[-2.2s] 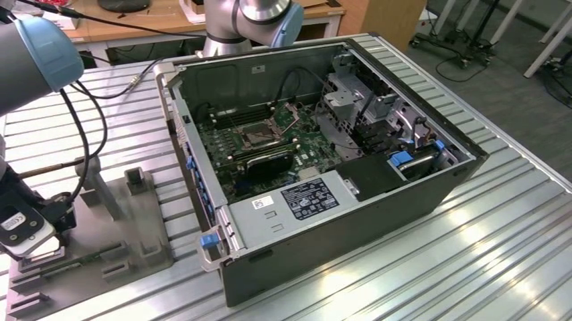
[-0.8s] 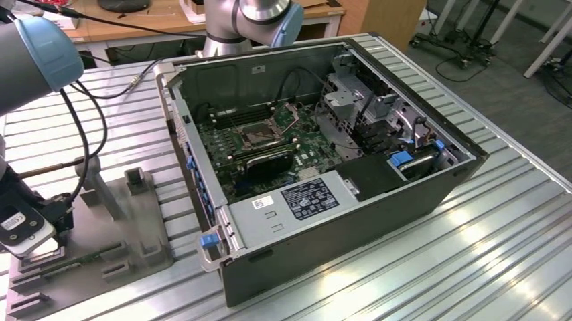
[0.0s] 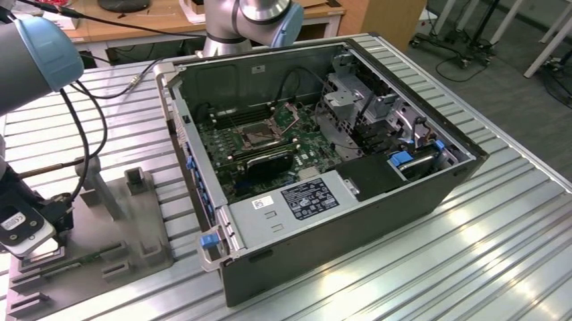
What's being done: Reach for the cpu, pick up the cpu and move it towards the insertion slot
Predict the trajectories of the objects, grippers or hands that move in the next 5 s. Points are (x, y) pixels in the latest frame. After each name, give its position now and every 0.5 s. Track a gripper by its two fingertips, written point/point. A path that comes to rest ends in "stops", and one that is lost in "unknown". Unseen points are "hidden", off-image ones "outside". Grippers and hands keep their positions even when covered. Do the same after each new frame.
silver square CPU: (41, 243) (40, 242) (39, 241) (37, 240) (36, 239) (36, 239) (36, 239) (35, 238) (33, 236) stops
black robot gripper: (22, 254)/(61, 243) (21, 253)/(60, 242) (20, 252)/(58, 241) (19, 250)/(57, 240) (17, 249)/(56, 238) (17, 249)/(55, 238) (17, 249)/(55, 238) (16, 248)/(54, 237) (14, 246)/(53, 235) stops

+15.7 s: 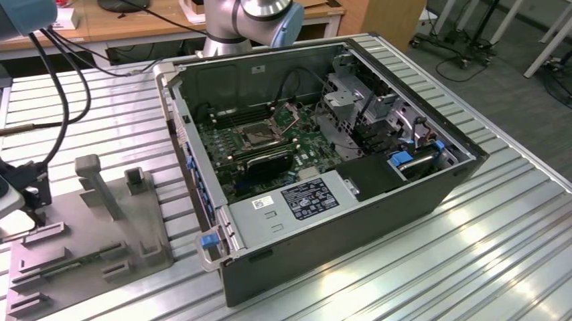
silver square CPU: (15, 220) (14, 220) (13, 219) (13, 218) (12, 217) (11, 216) (10, 215) (8, 213) (6, 211) (4, 208) (3, 206)
black robot gripper: (0, 230)/(36, 219) (0, 229)/(35, 219) (0, 229)/(35, 218) (0, 228)/(34, 218) (0, 227)/(33, 216) (0, 226)/(32, 215) (0, 225)/(31, 214) (0, 223)/(29, 212) (0, 221)/(27, 210) (0, 218)/(25, 208) (0, 217)/(23, 206)

